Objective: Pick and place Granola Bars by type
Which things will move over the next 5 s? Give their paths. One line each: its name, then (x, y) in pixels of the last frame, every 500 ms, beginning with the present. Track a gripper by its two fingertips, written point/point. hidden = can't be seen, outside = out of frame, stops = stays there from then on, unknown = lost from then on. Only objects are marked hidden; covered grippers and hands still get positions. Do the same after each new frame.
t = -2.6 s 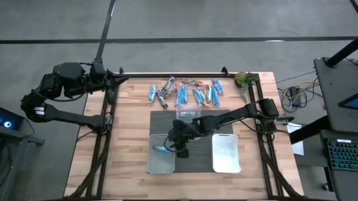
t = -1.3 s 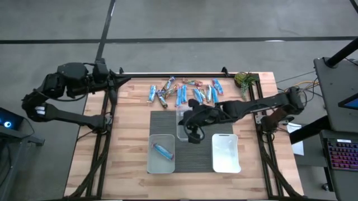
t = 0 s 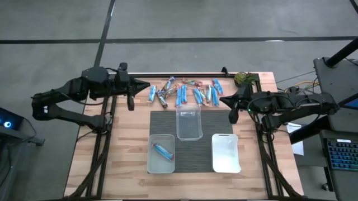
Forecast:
robot's left gripper: (151, 85)/(151, 85) (156, 86)/(156, 86) (156, 86)/(156, 86) (155, 86)/(155, 86) (153, 76)/(153, 76) (147, 69)/(150, 73) (141, 64)/(148, 70) (147, 74)/(154, 79) (146, 84)/(153, 87) (147, 89)/(153, 91) (146, 93)/(153, 95)
robot's right gripper: (220, 99)/(220, 99) (221, 91)/(221, 91) (224, 80)/(224, 80) (224, 77)/(224, 77) (223, 79)/(223, 79) (222, 80)/(222, 80) (222, 80)/(222, 80) (222, 80)/(222, 80) (223, 83)/(223, 83) stops

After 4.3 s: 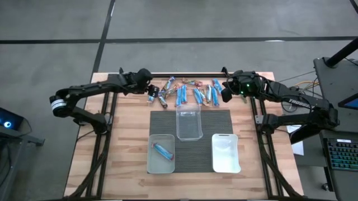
robot's left gripper: (147, 87)/(153, 89) (148, 91)/(155, 93) (146, 94)/(153, 95) (146, 94)/(153, 95) (150, 94)/(156, 97) (148, 95)/(155, 97) (147, 94)/(154, 96) (148, 96)/(154, 98) (148, 96)/(155, 98) stops

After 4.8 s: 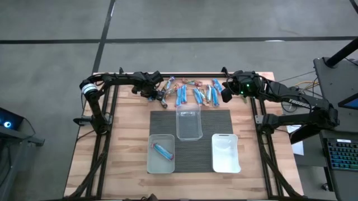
blue and brown granola bar: (152, 93) (153, 90) (160, 81) (175, 78) (191, 86) (195, 93) (203, 95) (210, 105) (215, 113) (221, 121) (226, 131)
robot's left gripper: (150, 97)/(153, 98) (151, 95)/(153, 96) (156, 85)/(158, 86) (174, 82)/(176, 83) (188, 94)/(189, 96) (190, 98)/(191, 100) (199, 101)/(200, 103) (206, 112)/(207, 114) (210, 123)/(209, 126) (216, 127)/(216, 130) (222, 140)/(222, 142)
robot's right gripper: (223, 84)/(223, 84) (223, 84)/(223, 84) (223, 84)/(223, 84) (223, 84)/(223, 84) (223, 84)/(223, 84) (231, 94)/(231, 94) (247, 103)/(247, 103) stops

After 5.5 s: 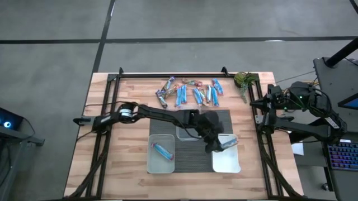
blue and brown granola bar: (228, 144) (228, 144) (228, 143) (228, 143) (228, 140) (226, 140) (226, 140) (226, 141) (223, 154) (222, 160) (222, 160)
robot's left gripper: (223, 150)/(223, 152) (222, 150)/(222, 152) (222, 149)/(222, 151) (222, 149)/(222, 151) (223, 144)/(223, 146) (220, 145)/(220, 147) (220, 145)/(221, 147) (220, 144)/(221, 147) (220, 144)/(220, 148) (220, 144)/(220, 148) (222, 143)/(222, 143)

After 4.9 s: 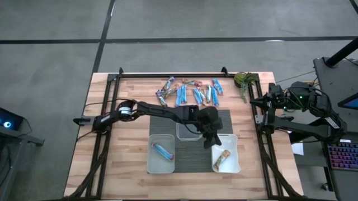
robot's left gripper: (221, 144)/(221, 145) (224, 138)/(224, 138) (209, 125)/(209, 125) (184, 112)/(184, 112) (163, 101)/(163, 101) (160, 100)/(160, 100) (156, 92)/(156, 92) stops
robot's right gripper: (249, 102)/(249, 102) (249, 102)/(249, 102) (249, 102)/(249, 102) (249, 102)/(249, 102) (248, 101)/(248, 101) (238, 98)/(238, 98) (230, 94)/(230, 94) (226, 81)/(226, 81) (217, 76)/(217, 76) (214, 78)/(214, 78) (222, 72)/(223, 71)

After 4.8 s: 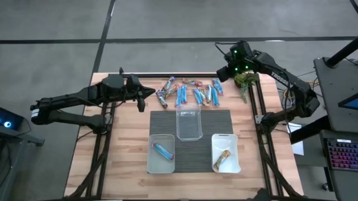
robot's right gripper: (220, 73)/(221, 73) (222, 73)/(228, 71) (221, 76)/(228, 73) (219, 79)/(225, 76) (215, 83)/(222, 80) (214, 83)/(220, 80) (213, 82)/(219, 80) (213, 82)/(219, 80) (214, 84)/(220, 82) (214, 86)/(220, 84) (215, 87)/(220, 85)

